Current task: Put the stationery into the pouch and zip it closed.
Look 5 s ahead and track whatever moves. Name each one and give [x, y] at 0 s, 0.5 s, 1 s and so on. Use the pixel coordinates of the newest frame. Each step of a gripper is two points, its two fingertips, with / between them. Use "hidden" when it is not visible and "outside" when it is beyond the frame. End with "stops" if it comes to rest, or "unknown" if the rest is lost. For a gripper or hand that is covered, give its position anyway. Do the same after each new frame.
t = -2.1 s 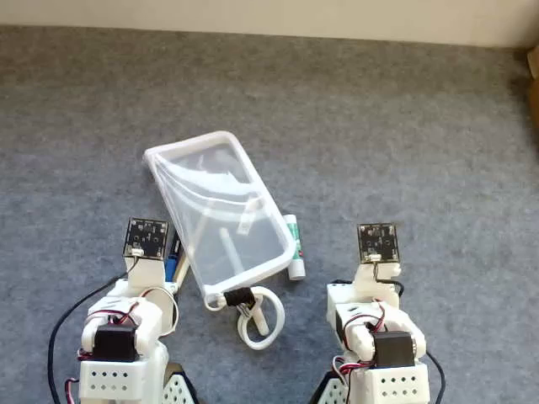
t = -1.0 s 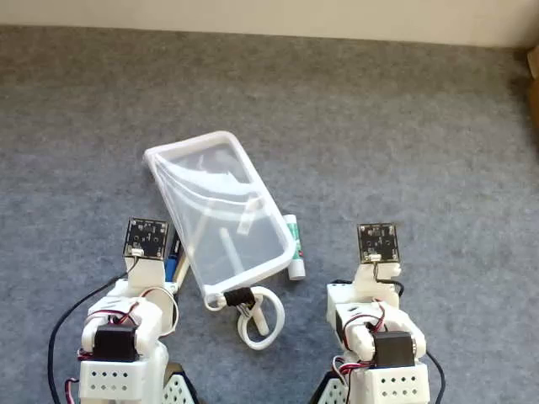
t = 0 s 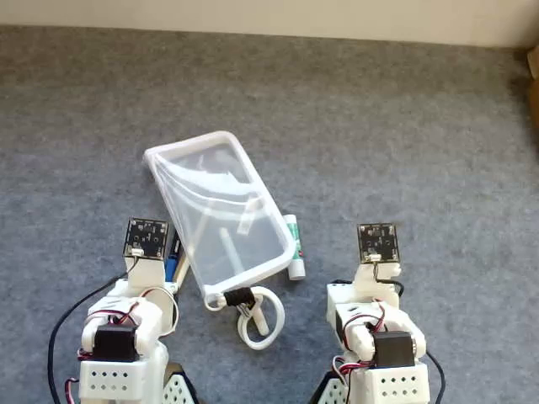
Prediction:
right gripper: [345, 290]/[354, 289] [341, 276]/[350, 275] [336, 253]/[345, 250] [312, 251]/[322, 244] [271, 283]/[287, 268] [241, 310]/[265, 287] [241, 318]/[263, 295] [245, 315]/[260, 299] [241, 311]/[249, 303] [233, 304]/[240, 297] [230, 294]/[237, 287]

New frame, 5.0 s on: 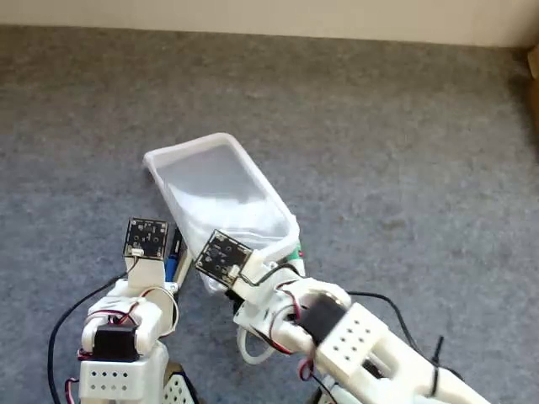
translucent zipper pouch: [221, 205] [224, 200] [225, 196] [226, 195] [229, 188] [228, 190] [231, 186] [217, 178] [216, 178] [211, 180] [208, 181]
left gripper: [150, 292]/[158, 292] [150, 289]/[159, 289] [152, 273]/[163, 273] [154, 251]/[168, 251] [153, 249]/[232, 269] [153, 249]/[232, 269] [163, 251]/[237, 264] [167, 246]/[179, 246] [167, 246]/[178, 246] [157, 243]/[166, 243] [153, 244]/[162, 244]
right gripper: [230, 294]/[237, 287] [236, 285]/[243, 279] [239, 277]/[245, 270] [237, 274]/[244, 268] [243, 260]/[250, 253] [242, 267]/[248, 260] [243, 271]/[250, 264] [250, 276]/[257, 268] [265, 264]/[273, 257] [306, 242]/[315, 237] [310, 234]/[321, 229]

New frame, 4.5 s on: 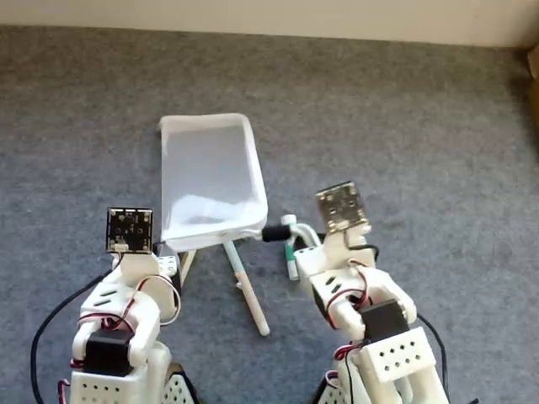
right gripper: [306, 242]/[315, 237] [310, 234]/[321, 229] [314, 226]/[327, 222] [256, 260]/[276, 243] [244, 268]/[275, 238] [246, 273]/[276, 238] [245, 271]/[273, 239] [243, 268]/[259, 250] [241, 265]/[254, 252] [239, 259]/[258, 243] [215, 261]/[245, 233]

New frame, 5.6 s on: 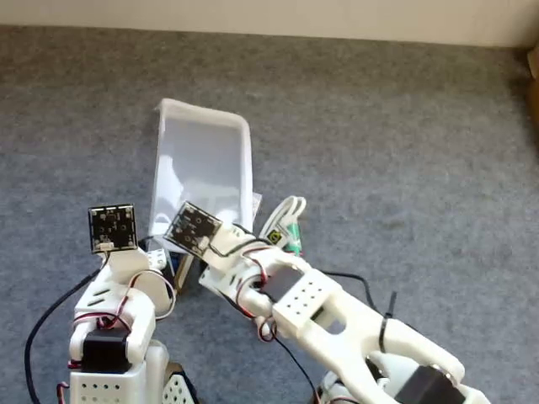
translucent zipper pouch: [202, 178] [202, 178] [200, 180] [198, 181] [197, 181] [198, 178] [199, 175] [203, 174] [205, 176] [205, 176] [204, 166]
left gripper: [147, 237]/[154, 238] [147, 237]/[154, 238] [136, 238]/[153, 241] [124, 239]/[152, 243] [116, 238]/[152, 244] [124, 230]/[156, 240] [132, 221]/[159, 236] [141, 219]/[165, 238] [139, 228]/[166, 249] [141, 222]/[171, 241] [144, 212]/[165, 224]
right gripper: [201, 261]/[232, 226] [185, 247]/[216, 207] [205, 237]/[235, 204] [226, 227]/[255, 200] [245, 216]/[274, 196] [260, 200]/[291, 186] [275, 184]/[307, 176] [287, 172]/[320, 167] stops

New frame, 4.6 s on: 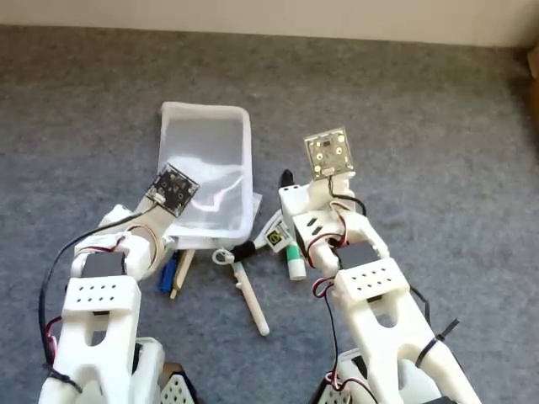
translucent zipper pouch: [205, 176] [203, 164] [202, 151] [178, 180] [169, 161] [167, 156] [170, 148] [169, 160] [168, 160] [166, 166] [166, 167]
left gripper: [141, 221]/[173, 238] [144, 210]/[163, 221] [147, 200]/[154, 204] [119, 193]/[127, 197] [108, 164]/[116, 166] [112, 148]/[119, 149] [112, 144]/[120, 145] [108, 142]/[115, 143] [108, 144]/[115, 145] [104, 150]/[112, 150] [104, 151]/[112, 151]
right gripper: [287, 172]/[320, 167] [287, 172]/[320, 167] [287, 172]/[320, 167] [287, 172]/[320, 167] [287, 172]/[320, 167] [287, 172]/[320, 167] [287, 172]/[320, 167] [286, 172]/[318, 167] [286, 172]/[318, 167] [291, 186]/[323, 178] [236, 247]/[276, 194]

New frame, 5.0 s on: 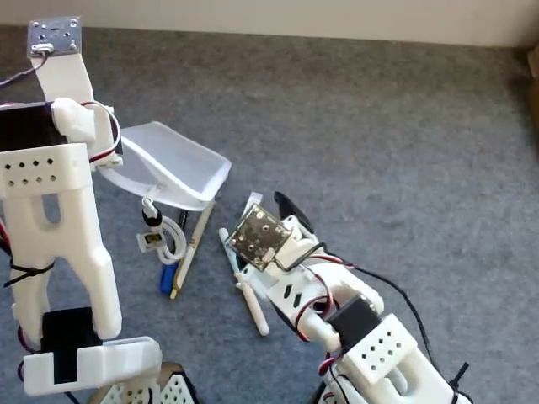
translucent zipper pouch: [166, 167] [166, 167] [166, 168] [169, 169] [172, 171] [175, 174] [168, 178] [148, 179] [128, 181] stops
left gripper: [104, 151]/[112, 151] [104, 151]/[112, 151] [103, 156]/[111, 156] [103, 168]/[111, 169] [106, 175]/[113, 177] [109, 177]/[117, 180] [104, 180]/[112, 182] [87, 186]/[95, 186] [70, 192]/[77, 189] stops
right gripper: [236, 247]/[276, 194] [203, 224]/[243, 174] [188, 212]/[223, 172] [195, 205]/[214, 183] [201, 204]/[213, 189] [201, 208]/[214, 191] [211, 209]/[229, 189] [233, 210]/[258, 192] [254, 210]/[286, 195] [257, 214]/[292, 198] [264, 218]/[294, 204]

